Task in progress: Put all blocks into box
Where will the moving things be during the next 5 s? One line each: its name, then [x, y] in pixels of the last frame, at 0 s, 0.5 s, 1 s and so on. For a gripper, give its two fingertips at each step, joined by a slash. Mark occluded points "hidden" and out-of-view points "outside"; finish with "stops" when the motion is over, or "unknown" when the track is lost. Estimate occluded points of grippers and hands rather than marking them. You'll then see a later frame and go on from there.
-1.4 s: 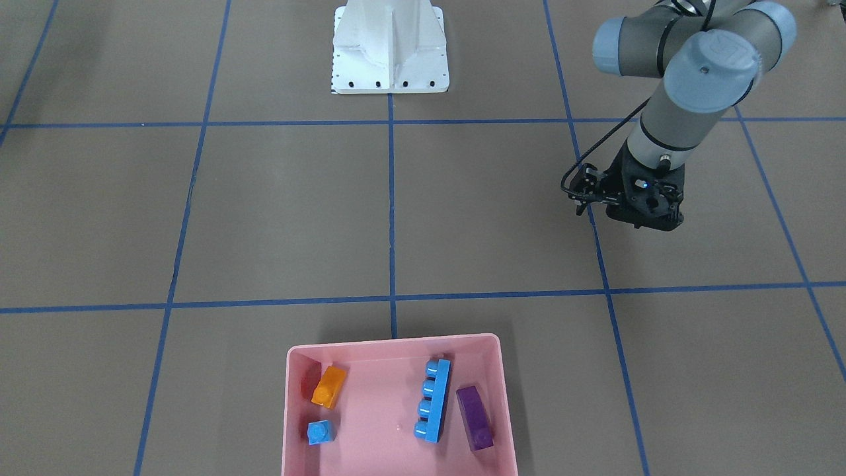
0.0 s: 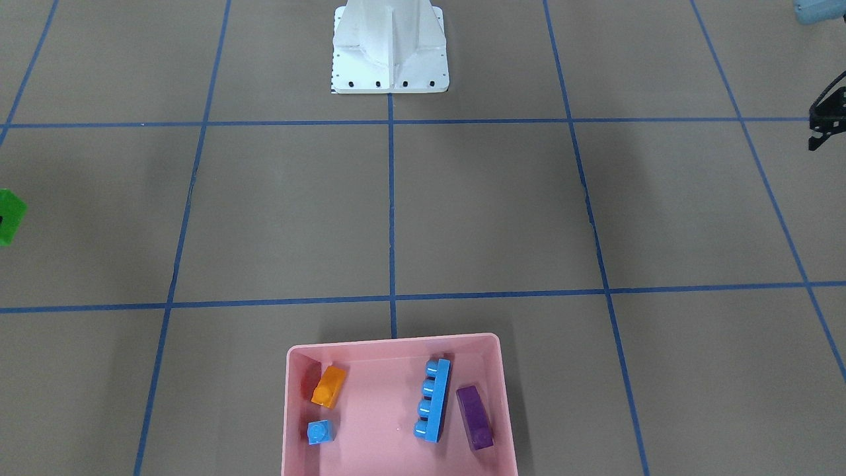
green block: [7, 217] [117, 262] [227, 307] [305, 345] [354, 378] [399, 408] [402, 407] stops
robot's left gripper: outside/[813, 146] outside outside outside outside outside outside outside outside outside outside
robot's right gripper: [2, 228]/outside [125, 260]/[100, 259] [249, 313]/[223, 309] [317, 378]/[293, 373] [376, 411]/[353, 406] [406, 408]/[372, 400] [420, 393]/[359, 379] [358, 354]/[291, 344] [203, 309]/[130, 308] outside outside

